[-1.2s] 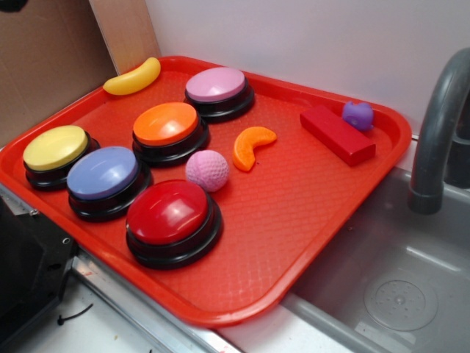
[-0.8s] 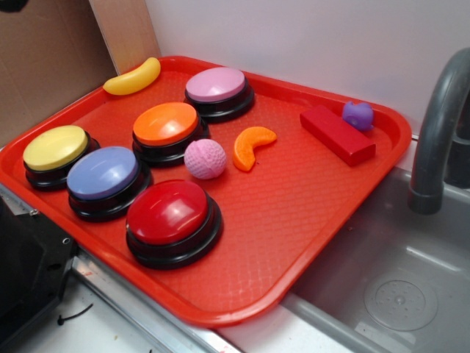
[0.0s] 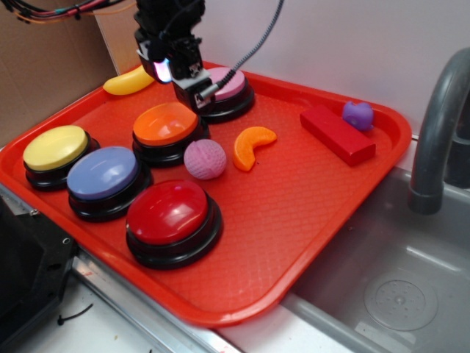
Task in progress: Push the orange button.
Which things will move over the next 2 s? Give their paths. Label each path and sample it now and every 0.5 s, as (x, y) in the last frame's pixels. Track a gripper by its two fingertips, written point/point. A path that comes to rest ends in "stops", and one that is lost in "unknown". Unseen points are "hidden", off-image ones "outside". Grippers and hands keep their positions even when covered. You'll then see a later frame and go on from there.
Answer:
robot's right gripper: (165, 78)/(197, 99) (171, 104)/(201, 125) (165, 105)/(195, 127) (142, 87)/(174, 109) (128, 69)/(163, 89)

